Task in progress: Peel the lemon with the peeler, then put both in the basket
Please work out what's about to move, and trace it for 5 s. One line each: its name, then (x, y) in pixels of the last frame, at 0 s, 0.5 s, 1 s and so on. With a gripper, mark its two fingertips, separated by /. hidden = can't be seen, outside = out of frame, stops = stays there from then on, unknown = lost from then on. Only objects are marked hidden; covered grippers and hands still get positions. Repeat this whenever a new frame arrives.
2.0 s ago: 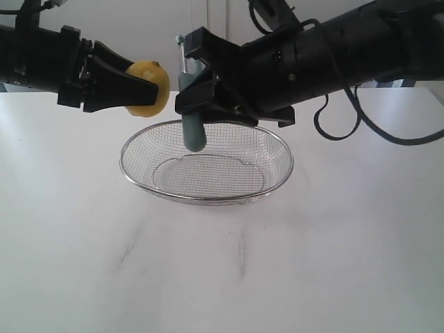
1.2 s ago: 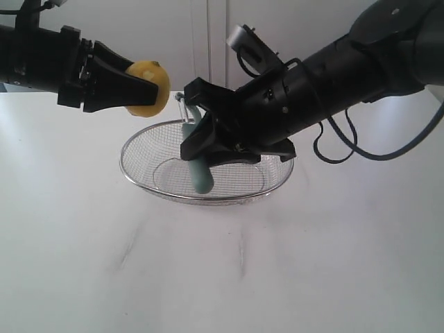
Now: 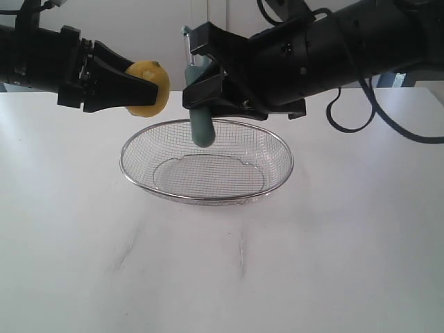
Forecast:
teal peeler: (198, 88) (219, 92) (237, 88) (247, 108) (260, 111) (250, 122) (236, 138) (229, 155) (230, 155) (231, 159) (226, 165)
robot's right gripper: (184, 100)/(201, 109) (211, 110)/(228, 114) (229, 106)/(246, 106) (239, 118)/(254, 113) (256, 124)/(269, 118) (244, 128)/(255, 124) (234, 150)/(243, 145) (231, 171)/(240, 166) (233, 166)/(241, 161) (233, 172)/(244, 164) (232, 172)/(245, 164)

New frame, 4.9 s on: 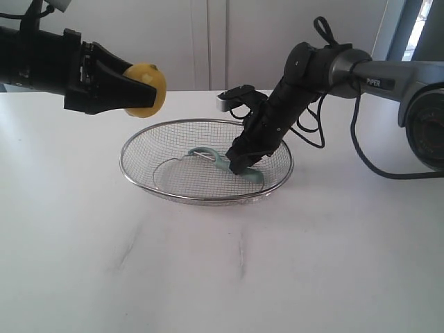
yellow lemon: (144, 90) (143, 93) (141, 99) (141, 100) (141, 100) (141, 101) (142, 101) (142, 101) (140, 97) (138, 89) (155, 119)
robot's left gripper: (149, 85)/(159, 99) (148, 85)/(158, 100) (146, 93)/(155, 110) (146, 94)/(155, 111) (146, 95)/(155, 110) (146, 96)/(155, 109) (146, 96)/(155, 109) (146, 96)/(155, 109) (145, 98)/(156, 108) (140, 93)/(158, 92) (148, 111)/(176, 125)
robot's right gripper: (232, 172)/(245, 164) (231, 157)/(244, 149) (231, 154)/(243, 149) (231, 148)/(232, 148) (270, 138)/(270, 138) (315, 121)/(315, 121) (357, 150)/(357, 150) (360, 152)/(360, 152) stops

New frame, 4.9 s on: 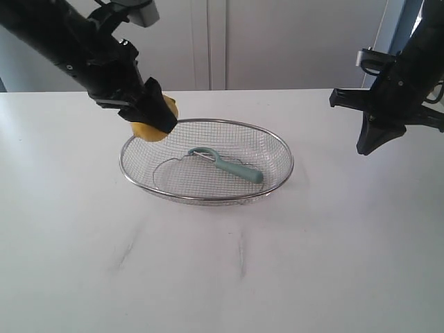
yellow lemon: (154, 118) (158, 124) (165, 141) (173, 158) stops
robot's left gripper: (149, 113)/(176, 126) (153, 113)/(181, 129) (164, 143)/(190, 158) (168, 150)/(194, 165) (169, 154)/(194, 169) (167, 153)/(192, 169) (167, 153)/(192, 169) (165, 152)/(190, 169) (163, 146)/(191, 165) (157, 147)/(173, 159) (136, 141)/(138, 142)
robot's right gripper: (360, 152)/(360, 152) (358, 144)/(358, 144) (356, 138)/(356, 138) (356, 133)/(356, 133) stops

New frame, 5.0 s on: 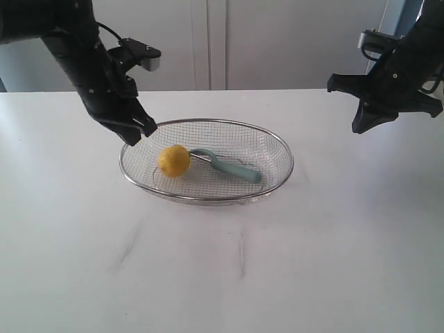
robot's left gripper: (136, 141)/(138, 142) (104, 147)/(106, 147) (93, 147)/(96, 147) (68, 143)/(71, 143) (63, 146)/(65, 146) (30, 131)/(32, 131) outside outside outside outside outside

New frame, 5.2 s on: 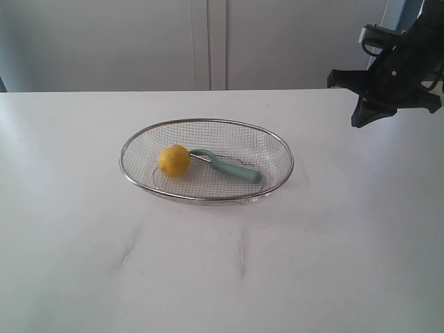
robot's right gripper: (354, 124)/(355, 124) (354, 124)/(355, 124) (354, 124)/(355, 124) (354, 124)/(355, 124) (354, 124)/(354, 124) (354, 124)/(354, 124) (354, 124)/(354, 124) (358, 111)/(358, 111) (379, 52)/(379, 52) (430, 15)/(430, 15) outside

